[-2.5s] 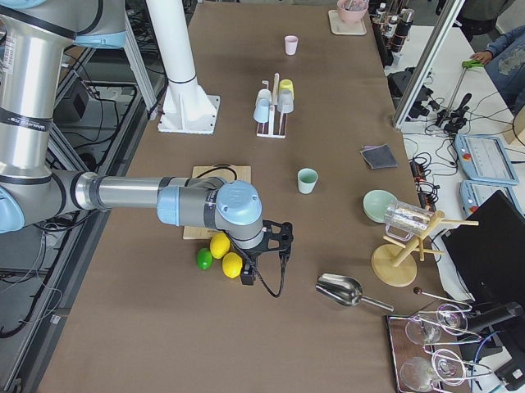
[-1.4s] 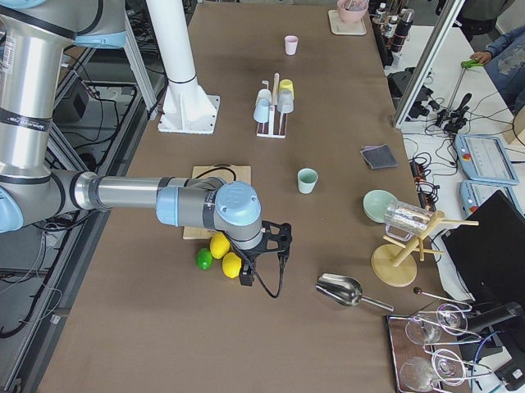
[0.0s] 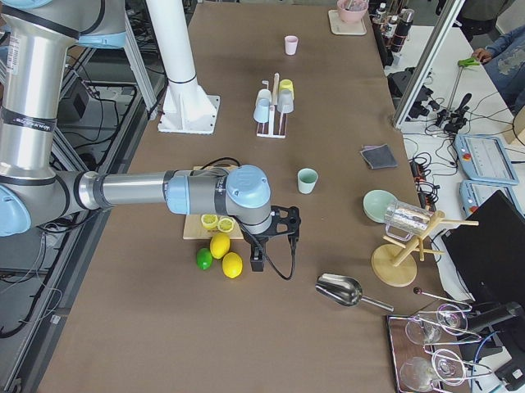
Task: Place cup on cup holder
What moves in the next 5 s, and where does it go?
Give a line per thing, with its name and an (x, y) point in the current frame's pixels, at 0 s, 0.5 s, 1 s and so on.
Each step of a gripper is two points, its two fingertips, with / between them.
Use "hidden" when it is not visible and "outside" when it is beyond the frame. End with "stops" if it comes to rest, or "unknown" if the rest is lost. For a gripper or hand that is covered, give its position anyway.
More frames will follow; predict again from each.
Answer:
robot's left gripper: outside/(280, 3) outside/(279, 3) outside/(278, 3) outside outside/(305, 3) (319, 15)/(315, 23) (318, 26)/(315, 35) (311, 33)/(308, 41) (305, 43)/(301, 51) (300, 45)/(295, 53) (299, 45)/(293, 53)
robot's right gripper: (263, 235)/(261, 265) (272, 203)/(276, 228) (284, 174)/(294, 192) (296, 158)/(309, 174) (308, 146)/(323, 160) (305, 148)/(321, 160) (300, 157)/(319, 166) (301, 163)/(320, 171) (303, 167)/(324, 174) (301, 173)/(321, 179) (296, 178)/(317, 185)

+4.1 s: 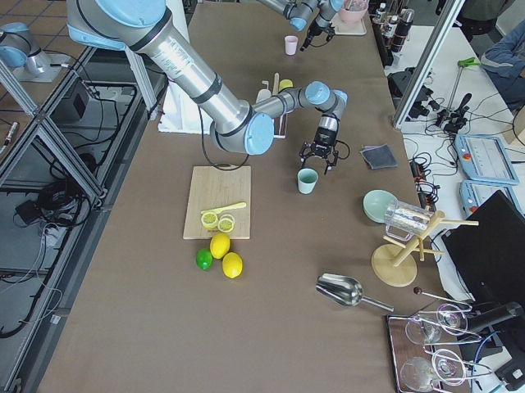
mint green cup: (307, 181) (307, 181) (307, 181) (307, 181) (306, 182) (304, 185) (302, 188) (300, 191) (305, 189) (311, 187) (311, 180)
robot's left gripper: (304, 44)/(300, 52) (300, 45)/(294, 52) (299, 45)/(293, 53) (299, 47)/(293, 55) (295, 48)/(289, 56) (293, 49)/(287, 57) (291, 49)/(285, 57) (291, 49)/(284, 56) (290, 48)/(283, 56) (289, 48)/(283, 55) (288, 46)/(283, 51)
robot's right gripper: (303, 169)/(323, 175) (300, 173)/(321, 180) (296, 179)/(316, 186) (293, 183)/(313, 190) (292, 186)/(312, 192) (291, 187)/(311, 194) (289, 189)/(310, 196) (292, 191)/(308, 196) (300, 194)/(316, 199) (304, 188)/(320, 196) (304, 171)/(319, 180)

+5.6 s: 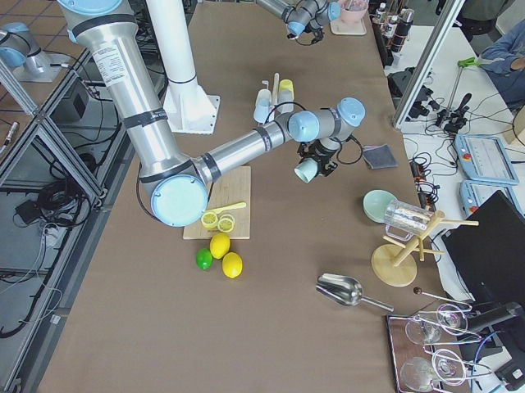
mint green cup: (308, 170) (308, 160) (308, 151) hidden hidden hidden hidden (290, 90) (290, 94) (290, 99) (290, 102)
pink cup: (294, 31) (305, 27) (315, 23) (324, 29) (321, 35) (319, 40) (313, 38) (308, 37) (295, 40) (281, 44) (268, 49)
robot's left gripper: (292, 35)/(287, 39) (303, 25)/(297, 30) (317, 27)/(312, 34) (328, 33)/(324, 39) (330, 40)/(326, 44) (326, 47)/(320, 49) (318, 48)/(310, 49) (317, 43)/(307, 43) (311, 44)/(300, 44) (294, 48)/(283, 46) (278, 50)/(266, 48)
robot's right gripper: (301, 163)/(315, 174) (302, 159)/(317, 167) (299, 144)/(315, 150) (298, 122)/(315, 122) (297, 95)/(314, 95) (285, 72)/(300, 72) (280, 77)/(295, 76) (286, 83)/(301, 82) (288, 88)/(303, 88) (287, 90)/(302, 90) (287, 94)/(302, 93)

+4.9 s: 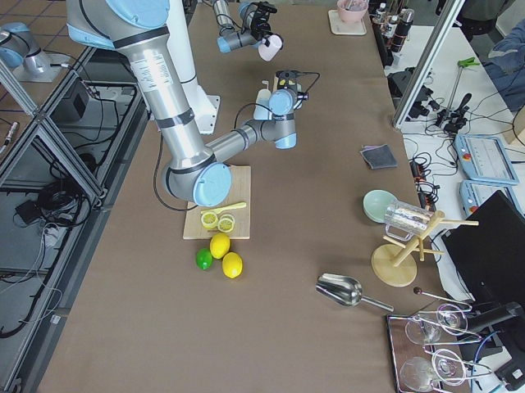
pink cup: (270, 47) (258, 54) (254, 59) (256, 62) (258, 65) (261, 67) (264, 70) (267, 73) (268, 75) (266, 80) (264, 85)
robot's left gripper: (280, 50)/(268, 48) (268, 58)/(255, 56) (264, 62)/(251, 60) (264, 72)/(252, 71) (271, 66)/(259, 68) (271, 69)/(259, 71) (274, 71)/(262, 74) (278, 73)/(266, 76) (279, 75)/(268, 78) (278, 77)/(266, 81) (277, 76)/(261, 81)
robot's right gripper: (287, 94)/(302, 94) (287, 93)/(302, 93) (286, 93)/(301, 93) (285, 90)/(300, 91) (284, 90)/(299, 91) (282, 88)/(297, 91) (277, 88)/(297, 91) (277, 88)/(297, 91) (279, 89)/(299, 93) (284, 95)/(304, 100) (295, 107)/(314, 117)

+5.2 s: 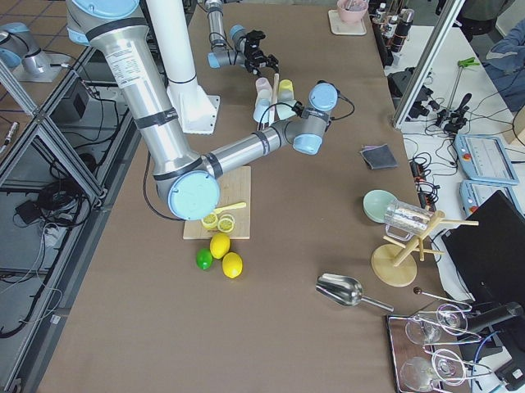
robot's left gripper: (277, 73)/(261, 78) (287, 58)/(271, 63) (314, 49)/(301, 59) (336, 34)/(326, 48) (331, 33)/(323, 46) (319, 23)/(314, 35) (307, 5)/(307, 14) outside/(300, 1) outside stops
robot's right gripper: (300, 115)/(318, 127) (305, 137)/(320, 154) (304, 146)/(315, 165) (301, 192)/(313, 213) (280, 242)/(286, 269) (258, 274)/(260, 304) (255, 277)/(257, 308) (259, 275)/(259, 305) (272, 271)/(266, 300) (277, 269)/(271, 299) (278, 269)/(272, 298)

